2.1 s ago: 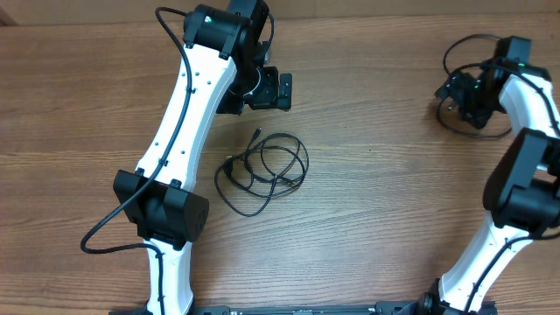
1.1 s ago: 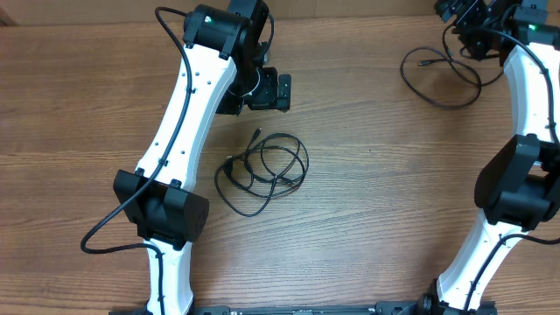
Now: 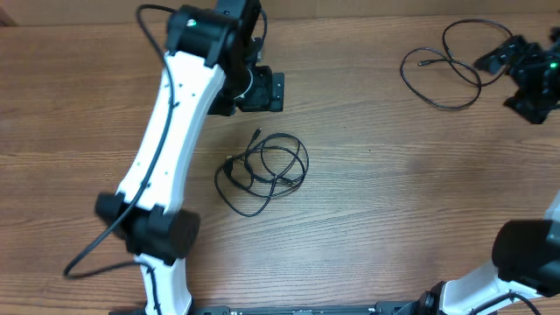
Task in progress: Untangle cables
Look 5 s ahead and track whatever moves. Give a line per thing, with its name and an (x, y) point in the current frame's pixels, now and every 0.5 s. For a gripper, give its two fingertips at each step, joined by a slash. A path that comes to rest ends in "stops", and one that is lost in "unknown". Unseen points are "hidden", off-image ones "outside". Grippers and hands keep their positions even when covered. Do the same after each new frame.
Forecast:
robot's left gripper: (235, 110)/(279, 107) (199, 108)/(255, 104) (200, 112)/(255, 109) (181, 127)/(234, 117) (166, 152)/(214, 134) (176, 162)/(222, 143) stops
robot's right gripper: (473, 69)/(502, 102) (406, 95)/(446, 115) (397, 87)/(438, 106) (329, 135)/(362, 144) (295, 146)/(331, 154) (297, 149)/(333, 157) (302, 147)/(339, 156) (399, 47)/(430, 67) (410, 11)/(446, 29) (398, 42)/(430, 57) (393, 50)/(413, 61)

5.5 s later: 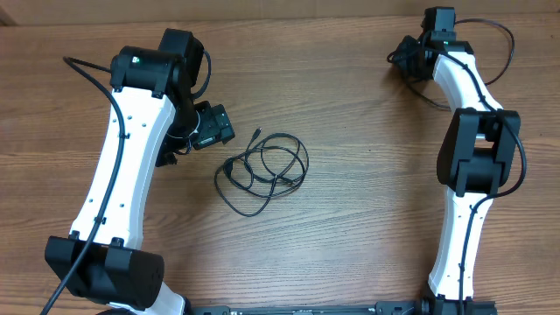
loosely looped black cable: (457, 65) (449, 59) (444, 56) (444, 56) (444, 56) (444, 56) (444, 53) stops
robot's right gripper: (398, 58)/(404, 62) (400, 12)/(409, 21) (395, 14)/(419, 37) (461, 64)/(484, 95) (425, 72)/(445, 96) (427, 79)/(437, 93) (423, 72)/(430, 82) (418, 65)/(437, 95) (449, 45)/(473, 78) (387, 71)/(423, 96) (313, 112)/(355, 117)

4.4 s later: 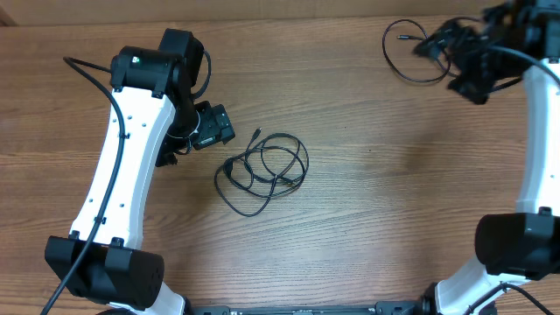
robot's left gripper: (177, 160)/(223, 142) (177, 160)/(223, 141) (202, 158)/(232, 147) (190, 168)/(222, 160) (160, 226)/(209, 203) (179, 196)/(215, 178) (204, 200)/(228, 193) (205, 185)/(227, 180) (203, 185)/(222, 181) (202, 183)/(221, 180) (214, 179)/(214, 179)
robot's right gripper: (408, 60)/(441, 88) (326, 104)/(367, 112) (292, 132)/(334, 133) (292, 136)/(333, 140) (289, 128)/(329, 132) (292, 136)/(332, 140) stops

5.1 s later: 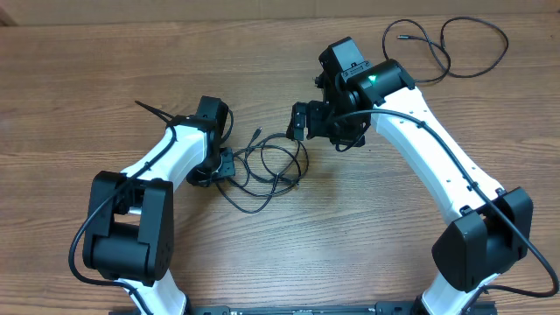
tangled black cable bundle: (263, 171) (264, 167) (253, 143) (240, 134) (241, 129) (251, 127) (259, 124) (256, 126) (240, 133) (223, 140) (206, 145)
robot's left gripper: (214, 179)/(214, 179) (216, 169)/(216, 169) (216, 131)/(217, 131) (213, 122)/(213, 122) (234, 105)/(235, 105) (262, 93)/(262, 93) (275, 80)/(275, 80) (250, 73)/(250, 73) (192, 64)/(191, 64) (189, 83)/(189, 82) (180, 85)/(180, 85)
robot's right gripper: (292, 137)/(332, 140) (290, 133)/(331, 137) (295, 138)/(335, 142) (284, 144)/(322, 151) (260, 153)/(298, 154) (263, 152)/(302, 150) (264, 151)/(304, 150) (264, 152)/(304, 150) (272, 151)/(313, 152) (261, 154)/(298, 157) (258, 146)/(292, 151)

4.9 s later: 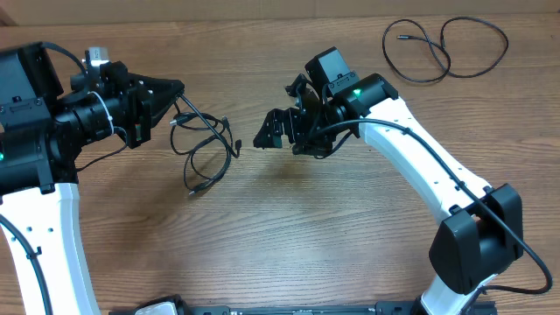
tangled black cable bundle: (204, 144) (217, 149) (214, 158) (210, 168) (211, 177) (219, 180) (222, 180) (225, 180) (227, 182) (231, 182) (244, 172)
robot's left gripper: (179, 85)/(179, 85) (204, 100)/(204, 100) (230, 122)/(230, 122) (229, 129)/(229, 129) (229, 142)/(229, 142) (241, 144)/(241, 144) (240, 141)/(240, 141) (248, 143)/(248, 143) (243, 141)/(244, 141) (244, 140)/(244, 139) (261, 145)/(261, 145)
robot's right gripper: (258, 146)/(293, 151) (260, 140)/(294, 145) (257, 146)/(286, 145) (262, 146)/(281, 144) (255, 147)/(265, 145) (253, 150)/(259, 149) (241, 162)/(247, 160) (248, 157)/(255, 154) (236, 172)/(243, 169) (226, 177)/(253, 163) (235, 160)/(273, 151)

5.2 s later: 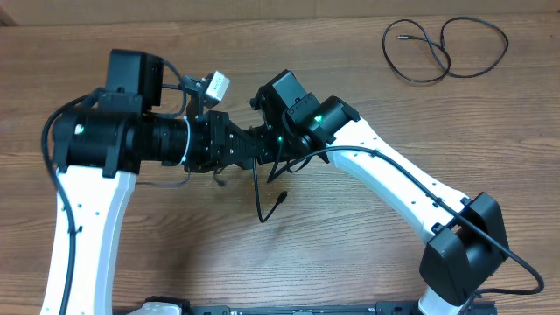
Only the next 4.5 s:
tangled black cable bundle: (249, 168) (248, 161) (246, 154) (244, 154) (245, 173) (249, 173) (255, 165) (262, 149) stops
robot's left gripper: (261, 147)/(261, 147) (224, 151)/(224, 151) (214, 150)/(214, 149) (206, 164)/(207, 164) (170, 175)/(171, 174) (187, 156)/(187, 156) (228, 127)/(228, 127) (244, 110)/(244, 110) (229, 124)/(229, 124) (238, 109)/(238, 109)
robot's right gripper: (236, 159)/(274, 151) (255, 153)/(297, 150) (281, 140)/(322, 145) (293, 134)/(335, 141) (308, 130)/(351, 137) (264, 136)/(304, 141) (254, 155)/(294, 157) (258, 160)/(298, 162) (272, 141)/(309, 151) (264, 144)/(295, 153)

